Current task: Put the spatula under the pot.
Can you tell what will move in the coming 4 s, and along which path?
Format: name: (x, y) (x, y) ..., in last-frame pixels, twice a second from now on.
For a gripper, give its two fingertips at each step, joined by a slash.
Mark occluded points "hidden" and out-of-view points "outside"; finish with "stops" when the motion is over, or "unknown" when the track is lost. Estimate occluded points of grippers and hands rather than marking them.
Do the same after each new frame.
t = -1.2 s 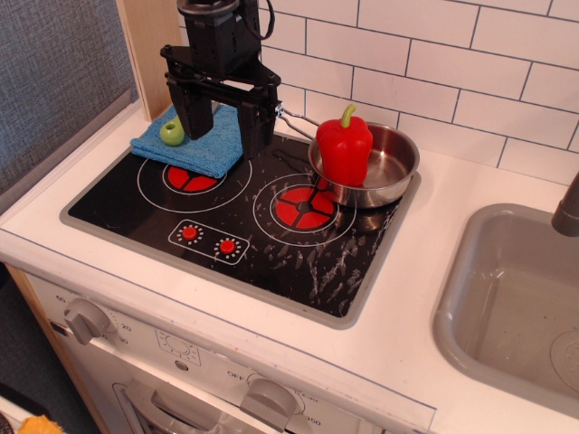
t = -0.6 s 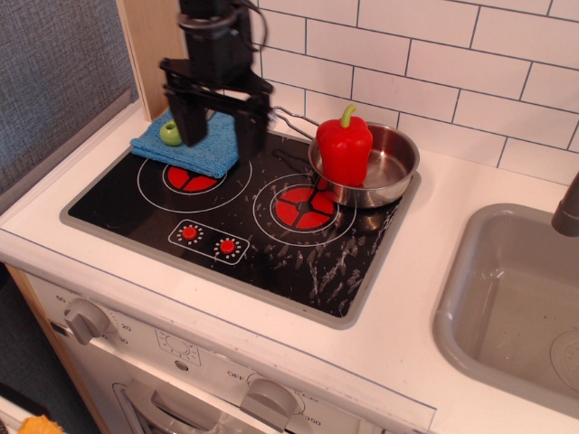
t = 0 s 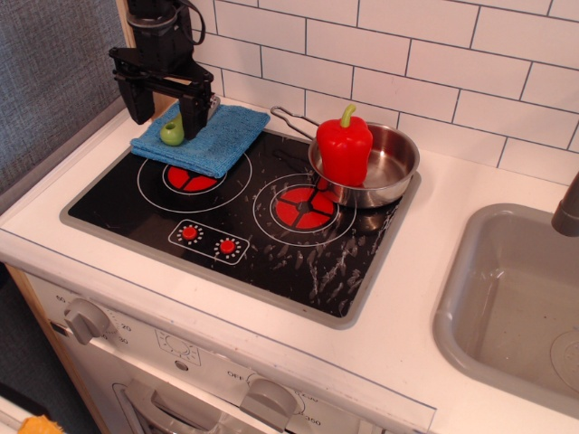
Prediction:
green-handled gray spatula: (189, 118) (193, 124) (211, 149) (230, 174) (248, 200) (272, 220) (296, 240) (315, 256) (315, 256)
black robot gripper: (142, 121)/(191, 137) (154, 133)/(199, 148) (177, 164)/(216, 178) (200, 194)/(233, 207) (223, 225)/(250, 237) (228, 214)/(270, 232) (233, 204)/(290, 227) (227, 192)/(297, 219) (198, 183)/(267, 208)

